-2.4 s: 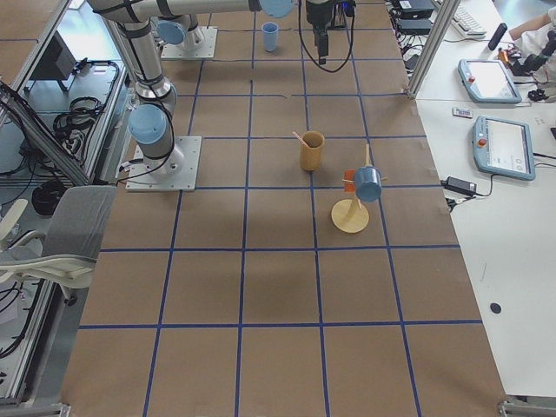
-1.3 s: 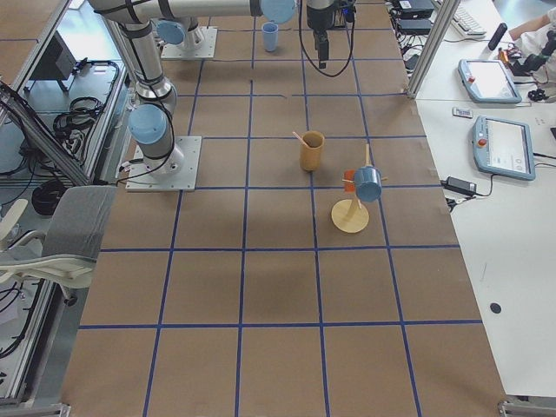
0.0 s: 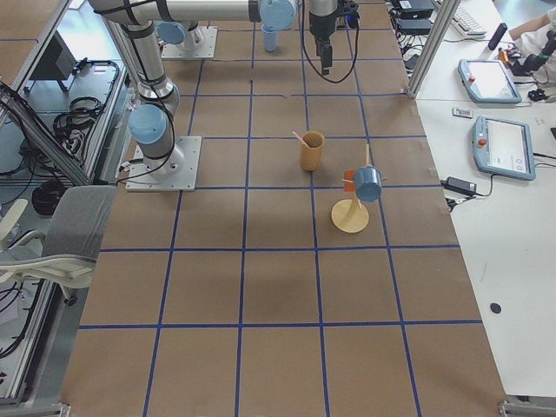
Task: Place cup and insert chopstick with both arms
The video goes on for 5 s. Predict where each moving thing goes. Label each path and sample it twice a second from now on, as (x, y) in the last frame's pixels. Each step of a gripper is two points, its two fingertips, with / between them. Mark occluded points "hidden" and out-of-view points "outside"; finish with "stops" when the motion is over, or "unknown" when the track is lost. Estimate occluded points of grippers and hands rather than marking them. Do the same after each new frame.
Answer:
light blue cup: (270, 36) hidden hidden hidden (273, 37) (283, 40) (294, 44) (315, 58) (330, 70) (337, 77) (345, 84)
pink chopstick: (305, 144) (305, 144) (305, 144) (305, 144) (305, 144) (307, 145) (308, 146) (308, 145) (308, 141) (307, 131) (307, 121)
right gripper: (326, 75)/(326, 71) (320, 99)/(322, 95) (315, 122)/(319, 118) (307, 135)/(312, 131) (302, 141)/(306, 137) (302, 141)/(306, 137) (303, 142)/(306, 138) (303, 141)/(305, 138) (303, 135)/(305, 132) (303, 122)/(304, 119) (302, 108)/(304, 106)
left gripper: outside outside (269, 23)/(274, 23) (267, 29)/(271, 28) (269, 34)/(273, 33) (280, 35)/(284, 34) (293, 38)/(296, 36) (315, 54)/(317, 50) (332, 66)/(333, 62) (338, 72)/(339, 68) (345, 79)/(346, 74)

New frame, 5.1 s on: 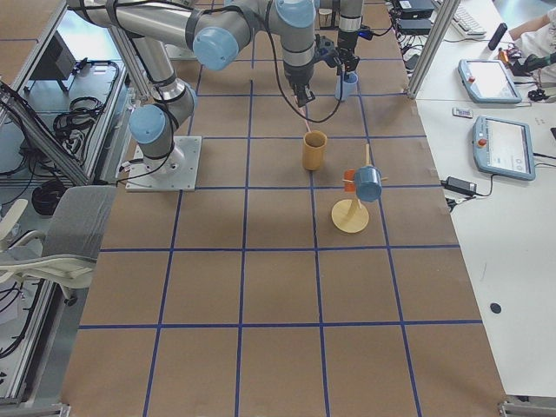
pink chopstick: (307, 119) (325, 104) (343, 88) (345, 76) (345, 66) (342, 64) (340, 69) (340, 73) (339, 75) stops
right gripper: (302, 106)/(304, 103) (323, 90)/(324, 87) (342, 74)/(344, 71) (343, 59)/(344, 56) (342, 47)/(343, 45) (338, 43)/(339, 40) (337, 50)/(338, 47) (337, 57)/(338, 54) (338, 61)/(339, 57) (339, 64)/(340, 60) (328, 66)/(330, 62)

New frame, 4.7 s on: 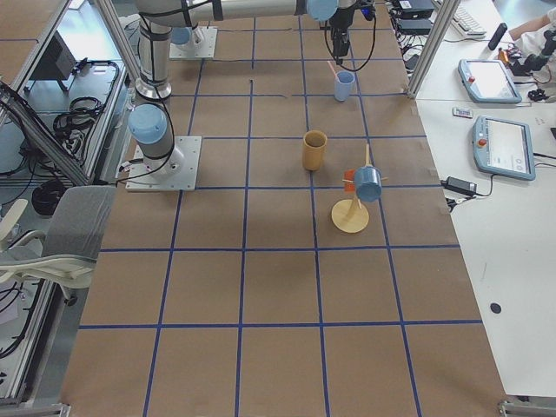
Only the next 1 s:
right gripper: (339, 65)/(341, 61) (323, 66)/(324, 62) (307, 67)/(308, 63)

